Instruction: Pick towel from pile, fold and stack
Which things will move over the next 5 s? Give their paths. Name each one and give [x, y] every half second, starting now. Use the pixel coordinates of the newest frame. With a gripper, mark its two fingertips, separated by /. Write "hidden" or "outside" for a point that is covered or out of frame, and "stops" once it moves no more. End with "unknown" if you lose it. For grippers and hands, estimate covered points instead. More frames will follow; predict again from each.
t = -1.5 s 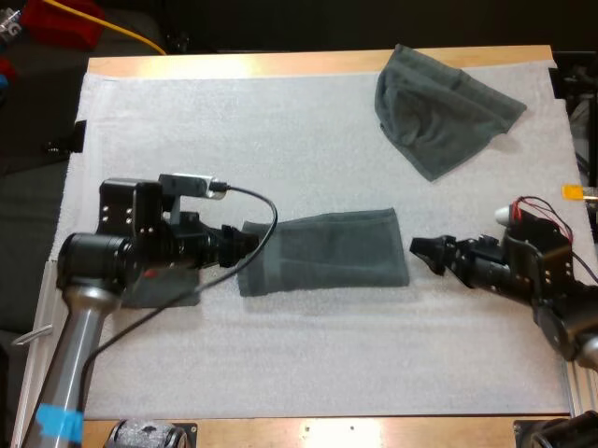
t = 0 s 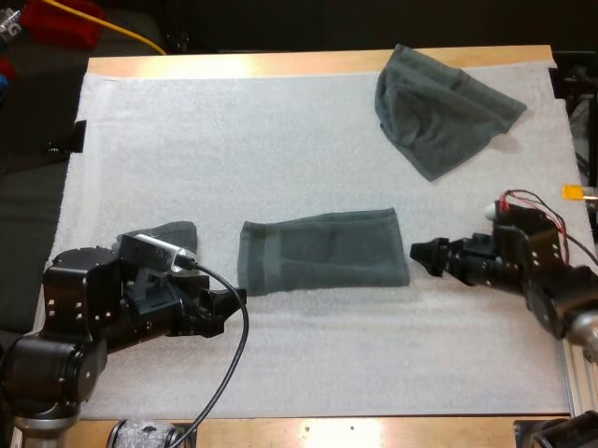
dark grey folded towel: [323, 254] [323, 254] [323, 254] [321, 254] [326, 255] [359, 259] [415, 267] [413, 268] [397, 267] [390, 269] [386, 269]
robot's right gripper: [417, 254]/[451, 246] [408, 239]/[436, 239] [395, 246]/[419, 247] [372, 261]/[394, 262] [380, 266]/[383, 267] [423, 263]/[424, 263] [495, 279]/[496, 278] [455, 268]/[456, 267] [394, 271]/[395, 271] [380, 279]/[381, 279] [349, 283]/[376, 278]

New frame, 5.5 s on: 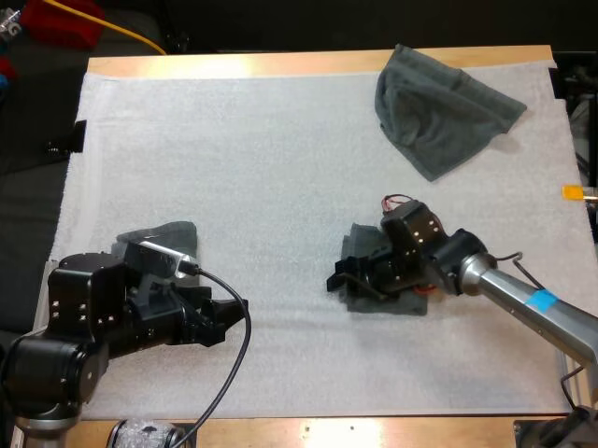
robot's left gripper: [217, 288]/[249, 294] [221, 293]/[252, 299] [229, 286]/[260, 294] [229, 286]/[260, 293] [231, 274]/[261, 279] [259, 252]/[288, 253] [315, 254]/[345, 249] [341, 267]/[370, 256] [359, 288]/[389, 275] [381, 297]/[413, 280] [400, 292]/[402, 291]
robot's right gripper: [332, 286]/[359, 280] [332, 281]/[360, 274] [373, 271]/[407, 260] [409, 292]/[450, 270] [431, 311]/[473, 285] stops

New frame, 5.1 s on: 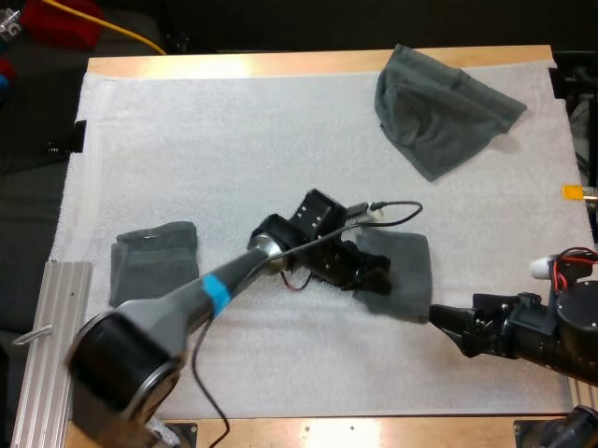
dark grey folded towel: [392, 274] [349, 245] [293, 245] [242, 242] [187, 234] [181, 245] [171, 250] [160, 255] [155, 258] [153, 260] [153, 263]
robot's left gripper: [401, 287]/[404, 286] [362, 255]/[364, 255] [302, 257]/[304, 257] [261, 247]/[264, 247] [195, 234]/[198, 234] [192, 245]/[195, 245] [165, 254]/[168, 254] [140, 261]/[150, 259] [106, 254]/[152, 246] [127, 255]/[170, 245] [140, 273]/[180, 263]

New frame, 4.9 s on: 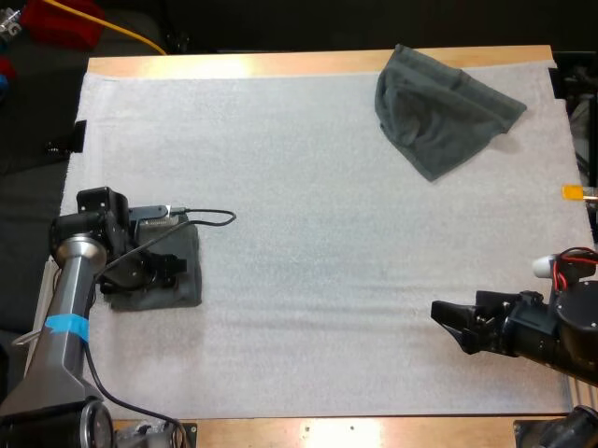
robot's left gripper: [138, 270]/[179, 260] [146, 267]/[186, 255] [141, 228]/[180, 216] [154, 240]/[190, 227] [138, 186]/[177, 173] [121, 201]/[166, 192] [153, 214]/[200, 217] [149, 222]/[198, 226] [143, 235]/[197, 249] [123, 321]/[177, 340] [112, 380]/[167, 401]
robot's right gripper: [433, 309]/[475, 284] [433, 309]/[475, 284] [433, 309]/[475, 284] [433, 309]/[475, 284] [433, 309]/[475, 284] [437, 299]/[483, 272] [443, 279]/[492, 253] [529, 248]/[591, 234] [577, 263]/outside [578, 305]/outside outside

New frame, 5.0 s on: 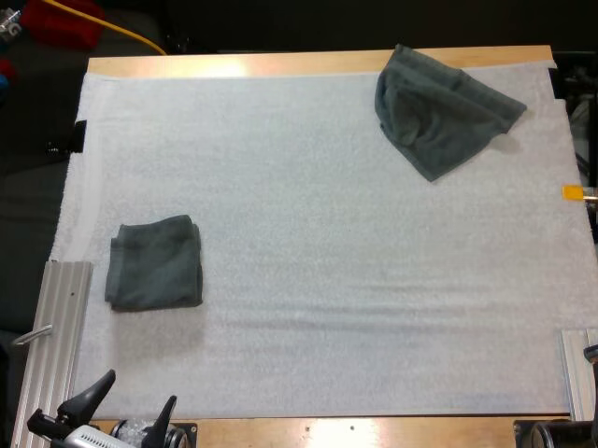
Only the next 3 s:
robot's left gripper: [112, 380]/[167, 401] [119, 380]/[173, 400] [140, 325]/[191, 343] [152, 324]/[200, 341] [152, 324]/[201, 341] [144, 323]/[194, 336] [144, 323]/[194, 336]
robot's right gripper: outside [594, 369]/outside [562, 329]/outside [543, 321]/outside [540, 322]/outside stops

